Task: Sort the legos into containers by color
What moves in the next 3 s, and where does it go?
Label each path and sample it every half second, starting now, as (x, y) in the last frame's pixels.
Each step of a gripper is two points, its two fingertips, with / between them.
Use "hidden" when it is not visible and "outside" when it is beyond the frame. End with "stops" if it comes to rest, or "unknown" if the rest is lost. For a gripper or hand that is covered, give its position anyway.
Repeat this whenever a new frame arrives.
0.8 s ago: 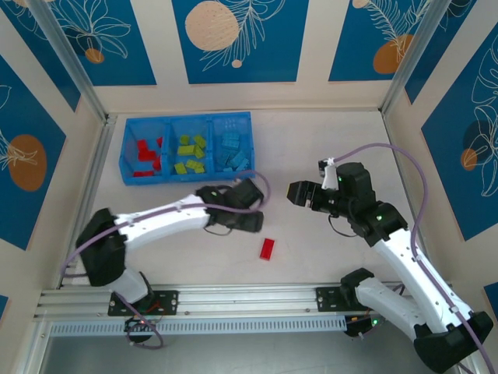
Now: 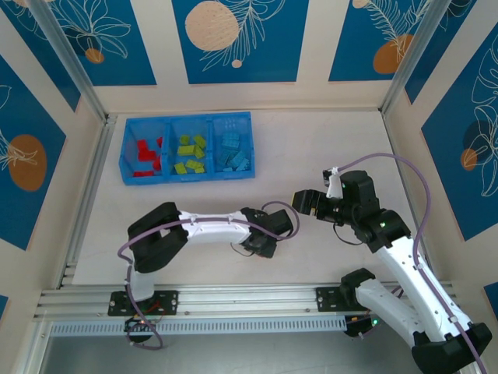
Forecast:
robot's left gripper: (257, 247)/(267, 251) (245, 226)/(250, 227) (158, 168)/(163, 165) (131, 152)/(143, 144) (148, 152)/(164, 145) (154, 190)/(182, 193) (144, 186)/(171, 186)
robot's right gripper: (293, 199)/(309, 203) (288, 203)/(302, 206) (260, 217)/(273, 216) (256, 208)/(270, 206) (285, 184)/(303, 187) (326, 189)/(346, 194) (316, 176)/(341, 176)

